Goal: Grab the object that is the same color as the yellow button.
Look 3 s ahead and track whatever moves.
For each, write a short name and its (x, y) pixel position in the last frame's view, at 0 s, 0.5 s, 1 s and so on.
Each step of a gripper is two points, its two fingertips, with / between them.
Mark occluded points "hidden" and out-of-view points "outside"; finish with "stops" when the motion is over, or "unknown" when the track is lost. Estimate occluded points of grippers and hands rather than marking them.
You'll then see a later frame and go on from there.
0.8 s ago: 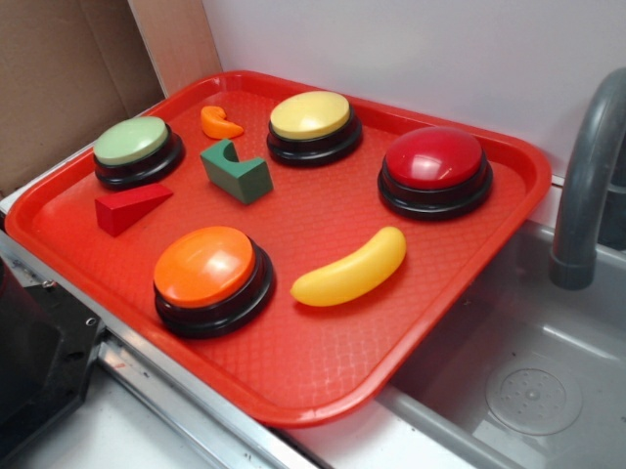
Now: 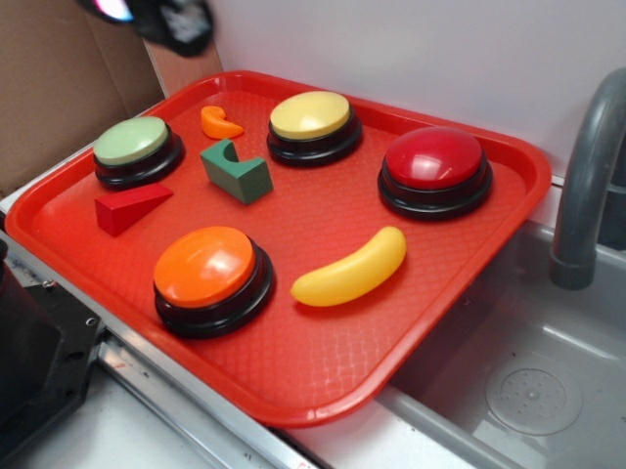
yellow toy banana: (353, 273) (353, 273) (353, 273) (353, 273) (353, 273) (352, 259) (347, 193)
black robot gripper: (115, 18)/(186, 50) (269, 155)/(337, 209) (318, 229)/(378, 294) (317, 241)/(373, 309) (320, 251)/(371, 321) (327, 255)/(366, 317) (322, 196)/(354, 245)

